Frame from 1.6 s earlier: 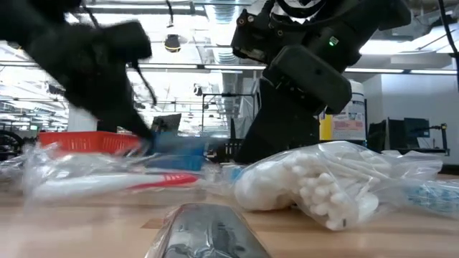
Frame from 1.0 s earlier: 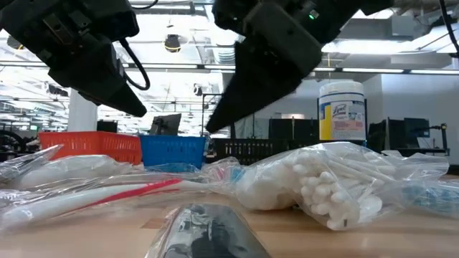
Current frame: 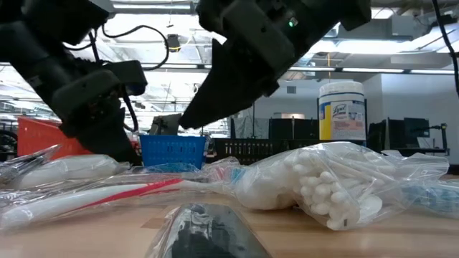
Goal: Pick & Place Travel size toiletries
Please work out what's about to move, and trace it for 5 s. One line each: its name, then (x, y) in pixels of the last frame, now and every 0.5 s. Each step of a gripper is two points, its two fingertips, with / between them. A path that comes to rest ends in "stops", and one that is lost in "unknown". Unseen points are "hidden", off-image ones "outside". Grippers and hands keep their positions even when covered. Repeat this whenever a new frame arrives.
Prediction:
bag of cotton swabs: (330, 183) (337, 185) (341, 186) stops
bagged white shaving gel: (69, 172) (66, 172) (63, 173) (62, 173) (59, 173) (54, 174) stops
robot's left gripper: (134, 177)/(134, 177) (131, 172)/(131, 172) (118, 177)/(118, 177) (122, 174)/(122, 174) (141, 129)/(141, 129) (136, 33)/(136, 33) (111, 40)/(110, 40) (81, 66)/(81, 66) outside outside outside
robot's right gripper: (180, 126)/(191, 127) (171, 194)/(181, 175) (173, 202)/(183, 189) (187, 200)/(187, 200) (187, 198)/(187, 198) (182, 144)/(182, 144) (189, 130)/(189, 130) (204, 152)/(204, 152) (148, 94)/(148, 94) (159, 46)/(159, 46) (171, 36)/(174, 47)

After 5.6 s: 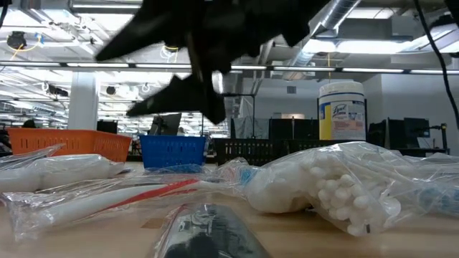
bagged white shaving gel: (54, 174) (52, 173) (49, 168) (46, 172) stops
robot's right gripper: (96, 67)/(127, 116) (92, 104)/(127, 148) (76, 119)/(112, 164) (75, 117)/(107, 159) (81, 128)/(100, 153) (80, 112)/(111, 130) (69, 97)/(95, 109) (73, 82)/(84, 86) (123, 65)/(128, 66) (120, 67)/(127, 68) (121, 69)/(127, 70)

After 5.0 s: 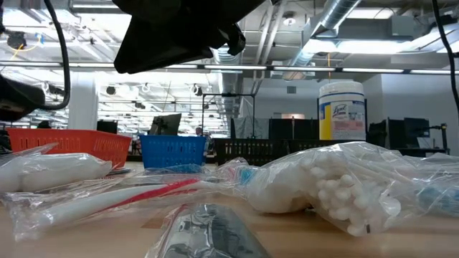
red plastic basket: (70, 148) (70, 148) (70, 148) (70, 148) (70, 148) (70, 148) (72, 149) (83, 150) (93, 151) stops
bagged white shaving gel: (44, 173) (54, 173) stops
small reddish wrapped toiletry: hidden hidden hidden hidden hidden (128, 90) (95, 118) hidden hidden hidden hidden
robot's left gripper: outside outside (69, 2)/outside (126, 19)/(125, 15) (158, 49)/(159, 45) (125, 93)/(128, 90) (82, 135)/(86, 133) (94, 143)/(97, 143) (91, 144)/(101, 143) (120, 113)/(130, 108) (168, 36)/(171, 24)
robot's right gripper: (121, 69)/(127, 70) (126, 75)/(132, 75) outside outside (398, 36)/(396, 38) (423, 4)/(415, 9) (384, 24)/(380, 27) (346, 47)/(344, 48) (342, 50)/(341, 52) (342, 52)/(340, 53) (333, 44)/(332, 46)

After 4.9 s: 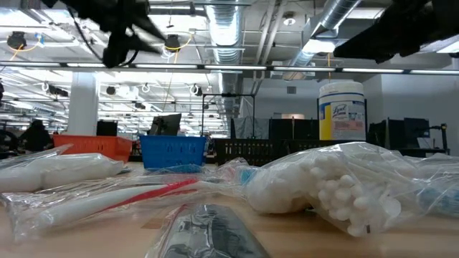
bagged blue razor: (16, 162) (16, 162) (16, 162) (16, 162) (16, 162) (16, 162) (16, 162) (18, 161) (21, 159) (21, 154) (38, 130)
robot's left gripper: (162, 51)/(166, 40) (181, 5)/outside (136, 8)/(136, 7) (21, 69)/(26, 59) (22, 122)/(42, 97) (22, 150)/(43, 130) (7, 165)/(27, 151) (27, 165)/(41, 155) (37, 163)/(43, 158) (39, 156)/(39, 156) (61, 117)/(61, 117)
robot's right gripper: (335, 51)/(334, 52) (330, 27)/(329, 30) (330, 34)/(329, 37) (329, 41)/(328, 43) stops

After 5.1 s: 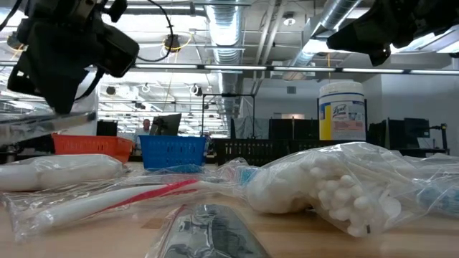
bagged blue razor: (42, 125) (77, 103) (103, 103) (110, 115) (108, 131) hidden hidden hidden hidden hidden hidden
robot's left gripper: (64, 111)/(64, 111) (87, 88)/(87, 88) (115, 91)/(115, 91) (116, 107)/(116, 107) (105, 126)/(105, 126) (94, 150)/(94, 150) (99, 140)/(105, 140) (116, 98)/(123, 91) (145, 37)/(146, 25) (147, 55)/(147, 42) (29, 107)/(32, 97)
robot's right gripper: (328, 42)/(327, 44) (328, 42)/(327, 44) (328, 41)/(327, 44) (328, 41)/(327, 44) (328, 41)/(327, 44) (328, 42)/(327, 44) (327, 43)/(326, 45) (326, 44)/(325, 46) (322, 57)/(322, 59) stops

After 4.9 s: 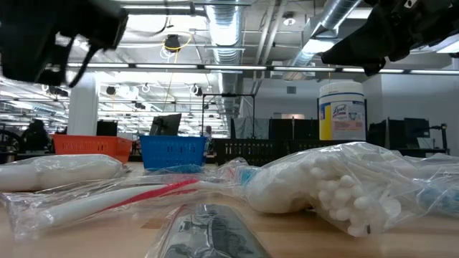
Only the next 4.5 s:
bagged white shaving gel: (54, 173) (54, 173) (54, 173) (52, 172) (112, 142) (171, 111) (199, 85) (207, 62) (204, 44) (202, 63)
robot's left gripper: (30, 84)/(30, 68) (3, 154)/(5, 148) (31, 160)/(34, 151) (17, 185)/(19, 181) (99, 93)/(99, 92) (171, 88)/(171, 87) (181, 77)/(181, 76) (182, 70)/(182, 70) (178, 57)/(176, 52) (149, 12)/outside
robot's right gripper: (323, 57)/(322, 59) (322, 54)/(322, 57) (322, 55)/(322, 57) (322, 54)/(322, 57) (314, 22)/(312, 28) outside/(259, 23) (213, 34)/(221, 62) (209, 30)/(214, 49) (208, 29)/(208, 29) (210, 54)/(210, 54)

